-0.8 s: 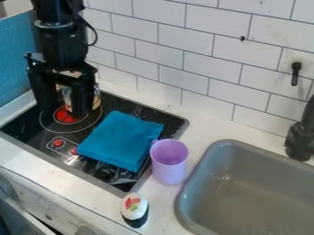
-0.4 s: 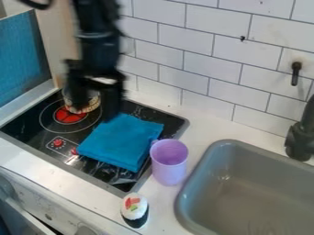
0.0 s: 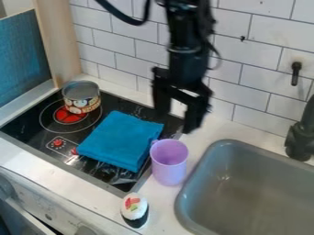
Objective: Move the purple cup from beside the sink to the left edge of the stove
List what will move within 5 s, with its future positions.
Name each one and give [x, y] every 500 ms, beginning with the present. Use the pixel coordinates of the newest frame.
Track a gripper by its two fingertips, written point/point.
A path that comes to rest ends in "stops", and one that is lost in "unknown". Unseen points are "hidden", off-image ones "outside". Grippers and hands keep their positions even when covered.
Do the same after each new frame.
purple cup: [169, 162] [169, 162] [169, 162] [169, 162] [169, 162] [167, 164] [161, 155] [148, 129] [118, 113] [61, 111] [12, 104]
black robot gripper: [161, 118]/[189, 132] [181, 136]/[208, 154] [183, 140]/[210, 161] [179, 150]/[208, 172] [172, 164]/[200, 185] [167, 166]/[189, 189] [160, 160]/[176, 180] [153, 141]/[162, 152] [126, 128]/[132, 133] [71, 124]/[76, 127] [22, 115]/[27, 117]

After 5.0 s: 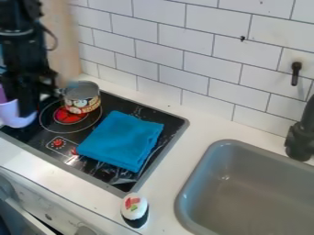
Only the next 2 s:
purple cup: [12, 104] [5, 101] [5, 102] [23, 112] [30, 115]
black robot gripper: [22, 115]/[27, 117] [13, 111]/[19, 113] [14, 110]/[19, 112] [31, 118]/[36, 121] [37, 119]/[49, 123]

